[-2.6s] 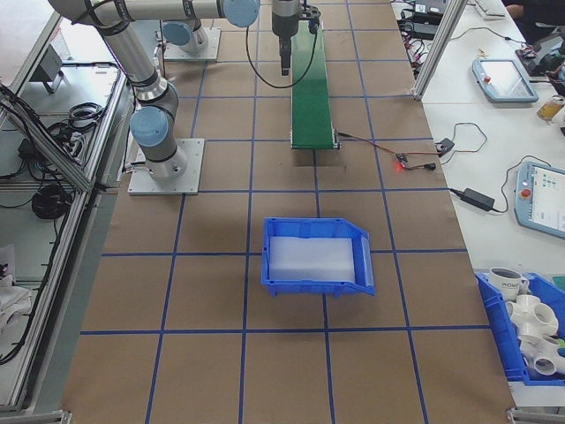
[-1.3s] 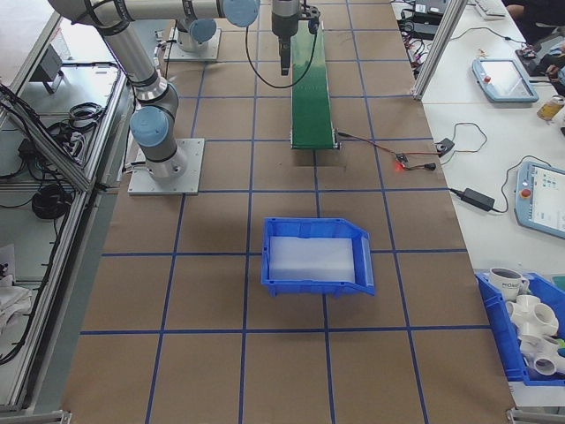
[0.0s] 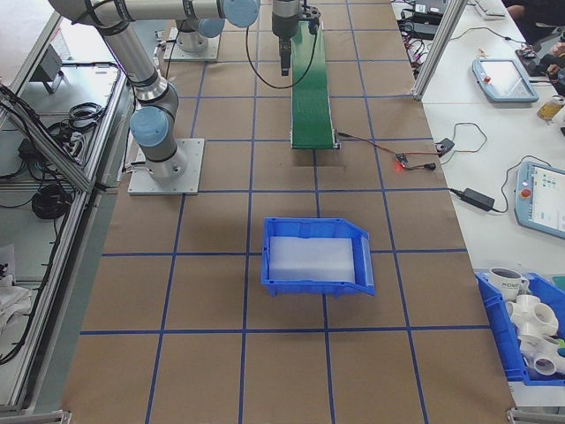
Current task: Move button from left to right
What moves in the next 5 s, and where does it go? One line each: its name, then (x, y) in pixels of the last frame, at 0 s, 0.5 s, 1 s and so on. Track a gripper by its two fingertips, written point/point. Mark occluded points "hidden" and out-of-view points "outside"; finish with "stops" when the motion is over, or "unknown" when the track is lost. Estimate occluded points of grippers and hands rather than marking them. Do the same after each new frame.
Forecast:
robot's left gripper: outside outside outside/(286, 2) outside/(285, 4) (286, 3)/(286, 3) (285, 1)/(285, 1) outside outside (300, 8)/(300, 8) (306, 18)/(306, 18) (309, 23)/(309, 23)

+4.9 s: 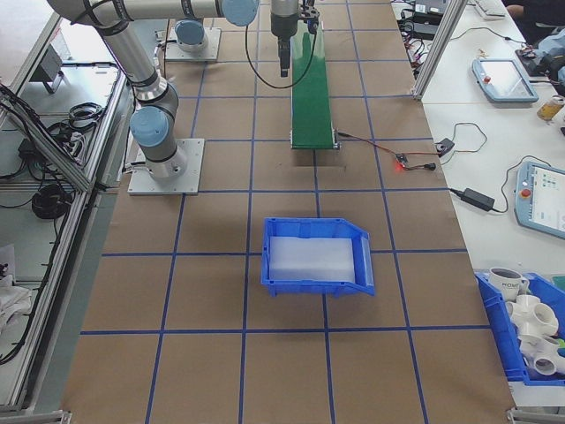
robot's left gripper: (308, 22)/(308, 22) (311, 19)/(309, 29) (308, 13)/(306, 23) outside/(297, 5) outside/(297, 2) outside/(299, 9) outside/(300, 9) outside/(299, 11) outside/(300, 10) (304, 2)/(301, 12) (304, 5)/(301, 14)
robot's right gripper: (284, 60)/(285, 77) (284, 60)/(285, 77) (285, 61)/(287, 78) (299, 64)/(300, 81) (316, 79)/(316, 97) (321, 92)/(321, 111) (320, 94)/(319, 113) (324, 87)/(320, 107) (327, 86)/(321, 105) (330, 81)/(325, 100) (329, 78)/(325, 97)

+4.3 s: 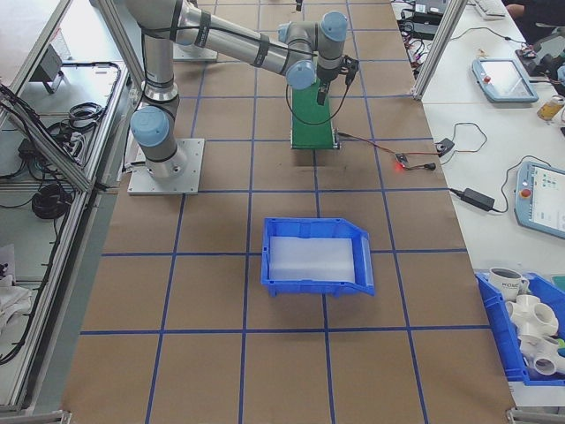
green push button: hidden (312, 88) (312, 96) (312, 105) (313, 115) (323, 127) (331, 143) (327, 189) (324, 234) (322, 259) (321, 258)
robot's left gripper: (303, 1)/(300, 11) (304, 4)/(301, 13) (304, 6)/(301, 15) (305, 8)/(301, 17) (305, 8)/(302, 16) (305, 7)/(302, 16) (305, 7)/(301, 16) (303, 4)/(298, 14) outside/(295, 8) outside/(289, 2) outside/(291, 3)
robot's right gripper: (328, 84)/(322, 104) (330, 78)/(326, 97) (327, 78)/(324, 97) (318, 100)/(318, 109) (310, 113)/(310, 113) (324, 118)/(324, 118) (328, 142)/(328, 142) (313, 190)/(313, 190) (320, 247)/(320, 247) (311, 252)/(323, 270) (310, 246)/(326, 269)

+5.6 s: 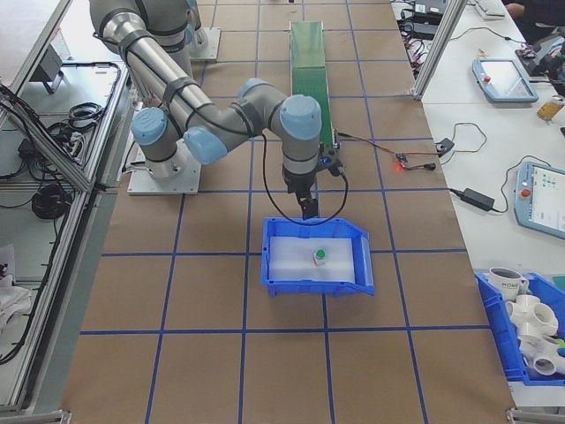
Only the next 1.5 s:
robot's right gripper: (293, 193)/(307, 217) (299, 119)/(307, 142) (305, 68)/(309, 86) (304, 53)/(306, 70)

